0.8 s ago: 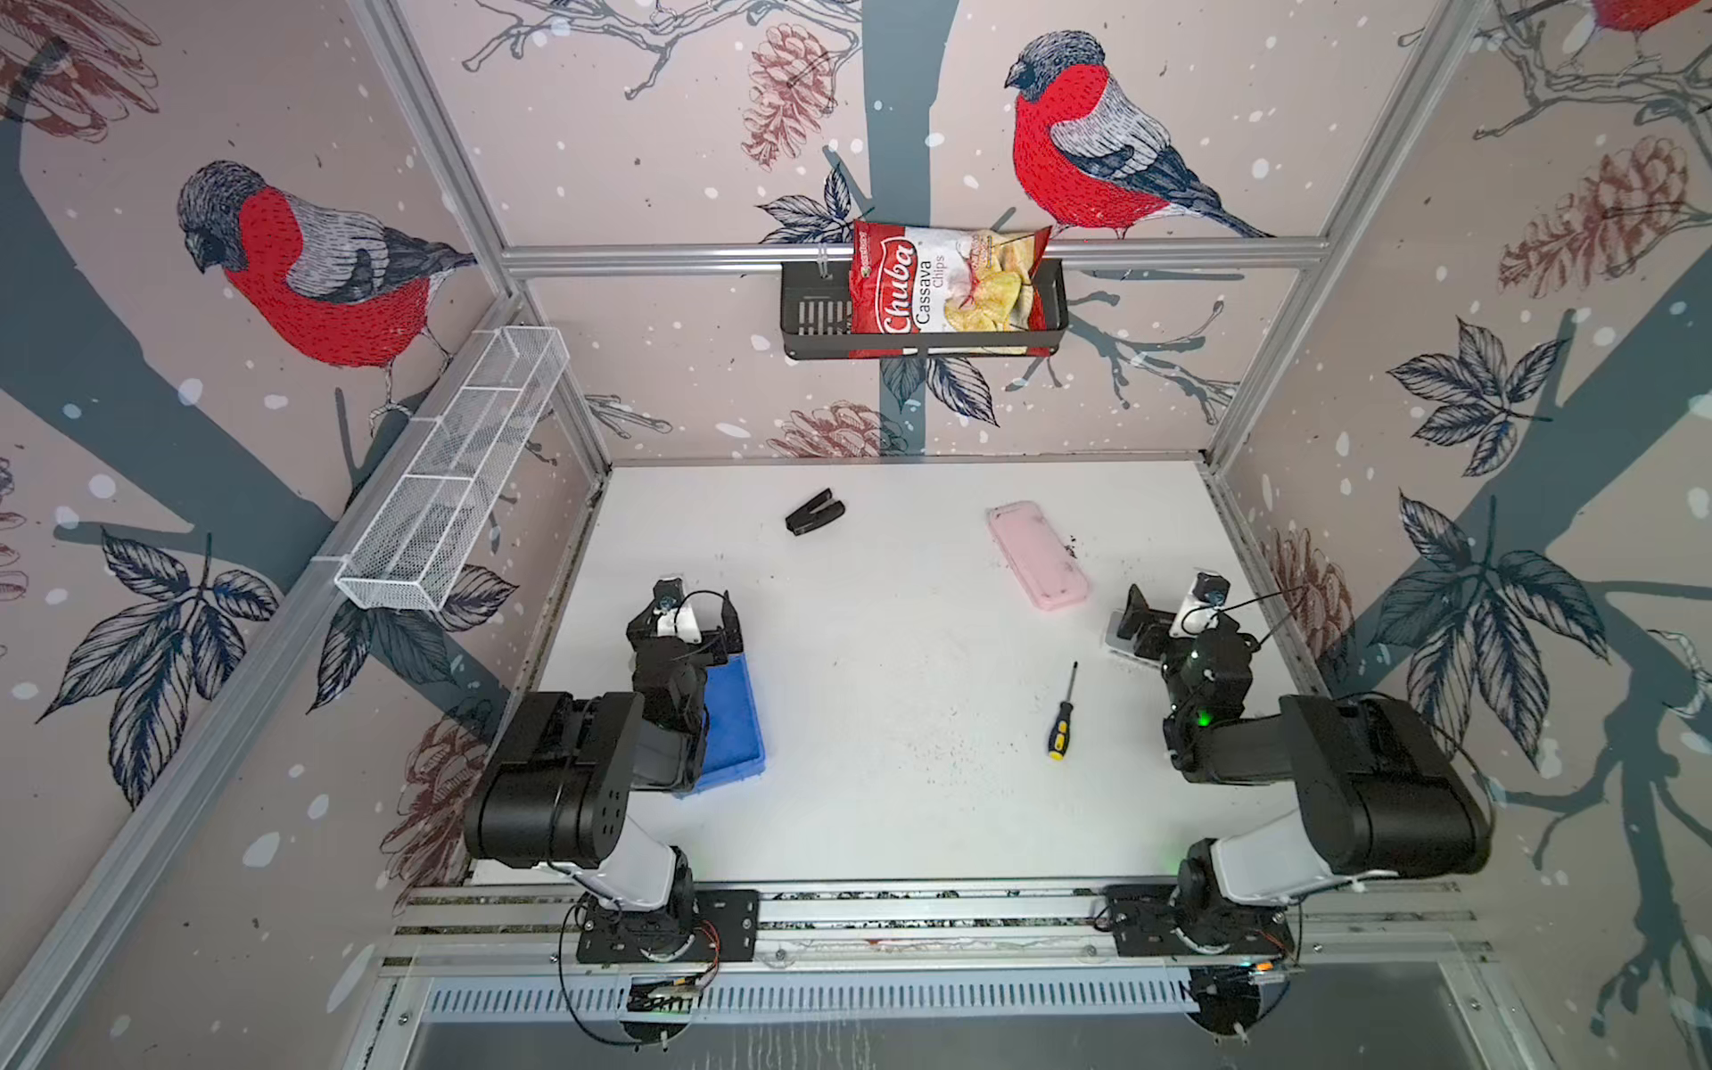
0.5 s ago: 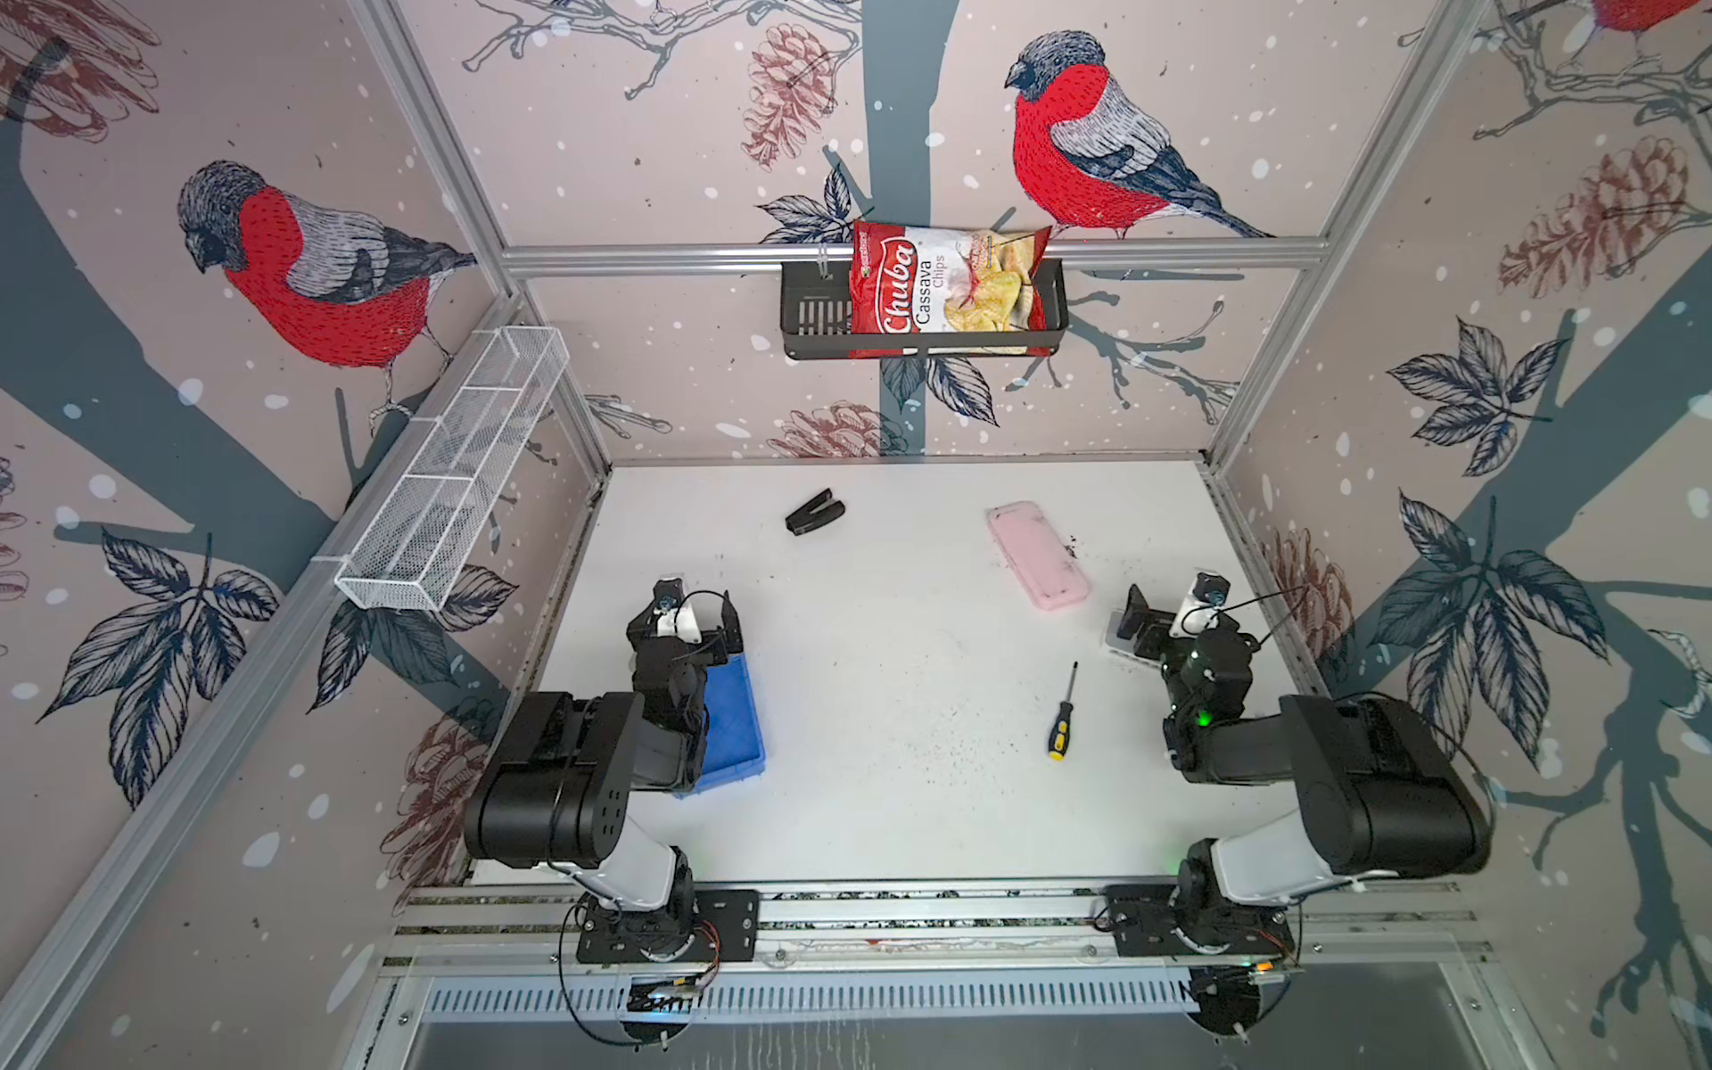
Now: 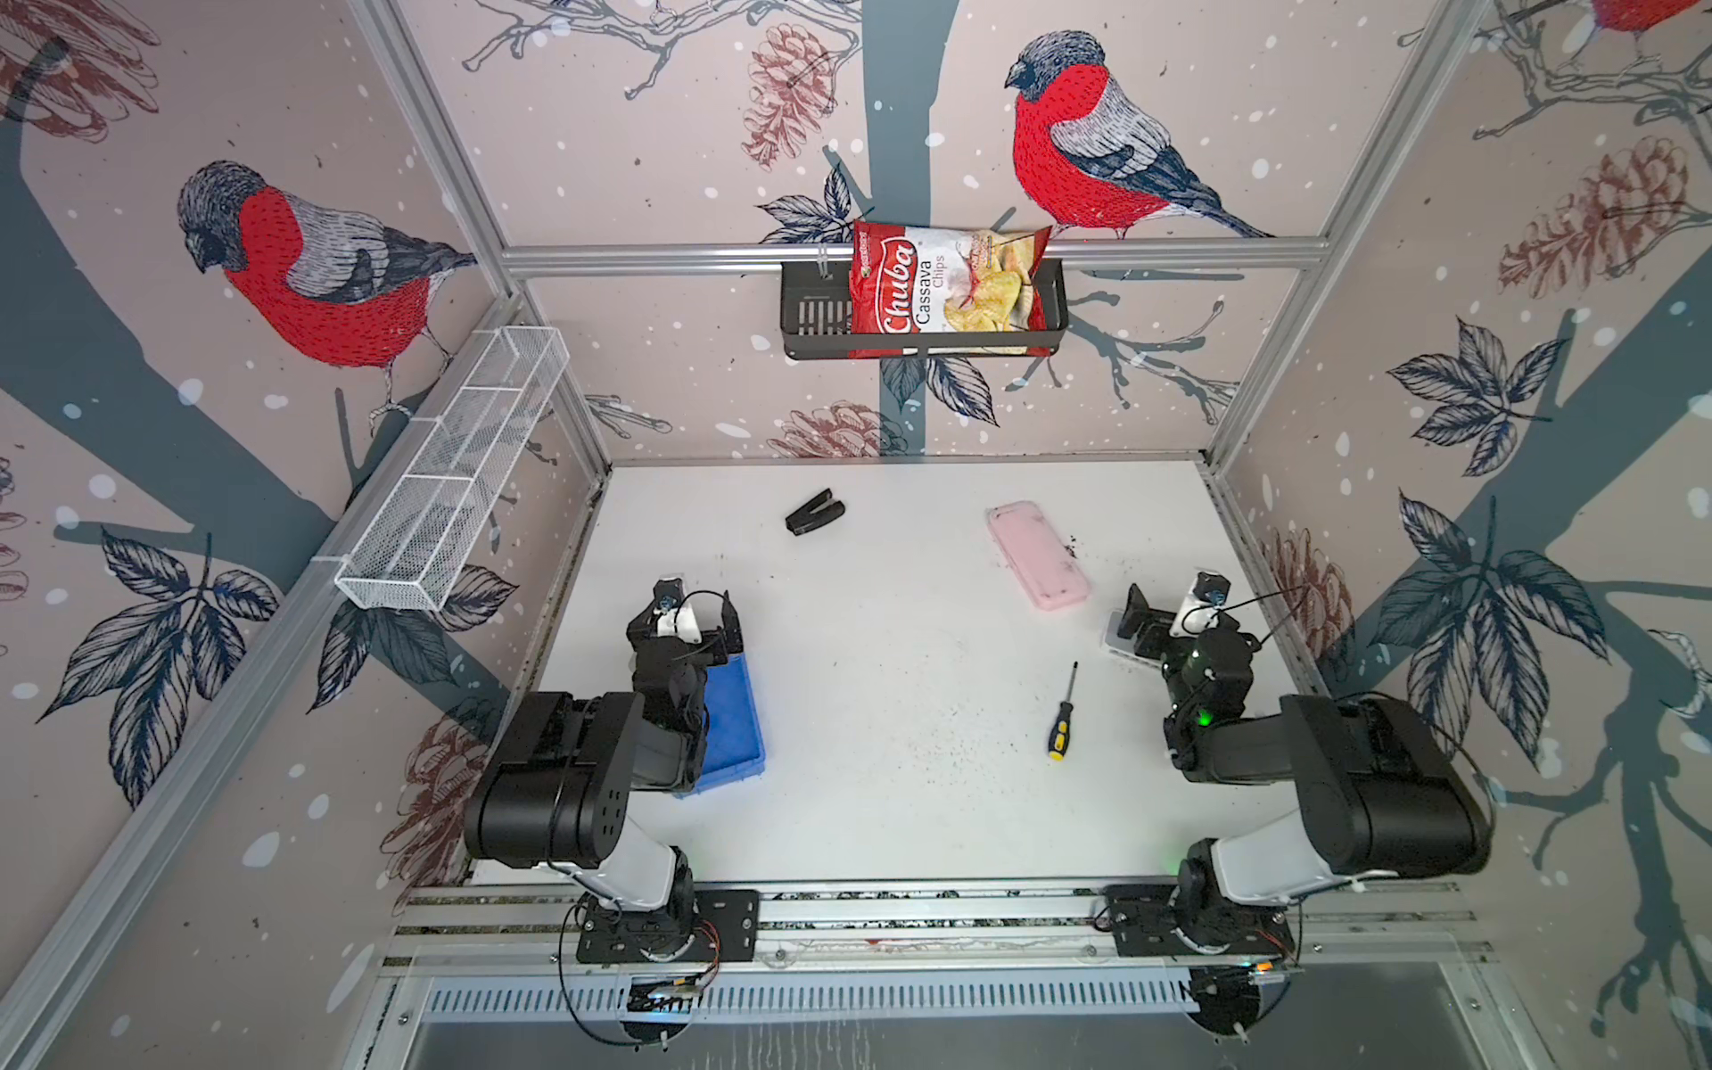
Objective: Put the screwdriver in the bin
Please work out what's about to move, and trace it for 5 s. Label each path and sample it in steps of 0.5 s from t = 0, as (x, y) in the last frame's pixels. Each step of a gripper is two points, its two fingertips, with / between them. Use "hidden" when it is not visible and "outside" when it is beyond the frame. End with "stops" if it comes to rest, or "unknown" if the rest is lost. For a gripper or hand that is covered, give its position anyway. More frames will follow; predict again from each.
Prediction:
black and yellow screwdriver: (1062, 717) (1062, 717) (1062, 717) (1062, 717) (1062, 717) (1063, 717) (1065, 717) (1065, 692) (1037, 616) (970, 574) (945, 560)
robot's left gripper: (658, 602)/(725, 595) (651, 571)/(722, 565) (773, 540)/(835, 573) (881, 609)/(908, 676) (900, 632)/(921, 705) (899, 634)/(919, 706) (897, 640)/(917, 712) (893, 633)/(920, 700) (897, 581)/(938, 620) (918, 576)/(947, 600) (934, 580)/(948, 595)
robot's right gripper: (1133, 588)/(1198, 600) (1122, 560)/(1190, 566) (1089, 566)/(1154, 579) (1037, 641)/(1100, 662) (1039, 688)/(1090, 707) (1053, 701)/(1079, 711) (1067, 705)/(1071, 706) (1065, 682)/(1073, 685) (1037, 592)/(1045, 595) (963, 550)/(970, 549) (932, 542)/(939, 540)

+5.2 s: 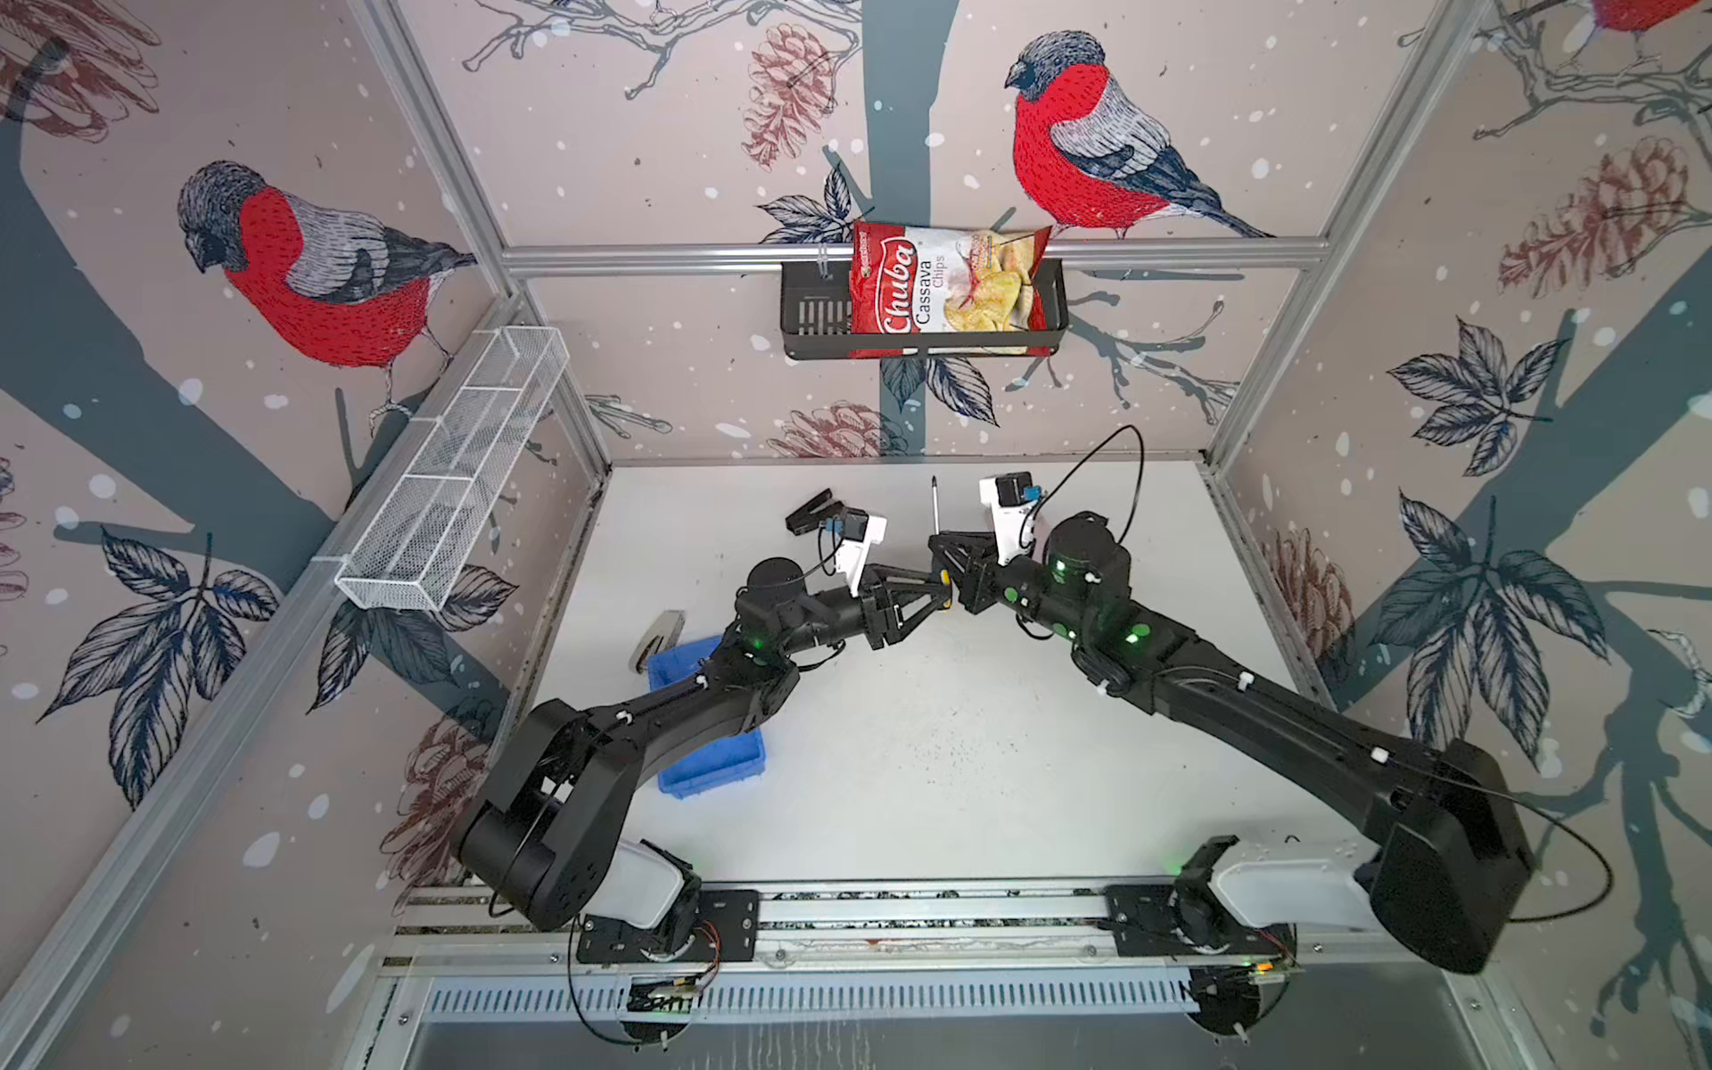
black and yellow screwdriver: (939, 556) (934, 551) (912, 546) (827, 558) hidden hidden hidden (717, 717) stops
robot's left gripper: (937, 579)/(949, 593) (940, 580)/(945, 584) (921, 569)/(928, 575) (834, 583)/(848, 586) (737, 656)/(754, 650) (700, 717)/(715, 706) (712, 734)/(727, 724) (701, 721)/(741, 693) (672, 611)/(732, 583) (658, 596)/(728, 592) (657, 606)/(725, 602)
robot's right gripper: (931, 540)/(938, 537) (924, 540)/(930, 536) (912, 552)/(955, 525) (875, 598)/(916, 545) (836, 669)/(855, 594) (834, 709)/(840, 630) (838, 709)/(845, 632) (855, 670)/(873, 599) (951, 568)/(996, 523) (1088, 550)/(1157, 549) (1144, 596)/(1215, 612)

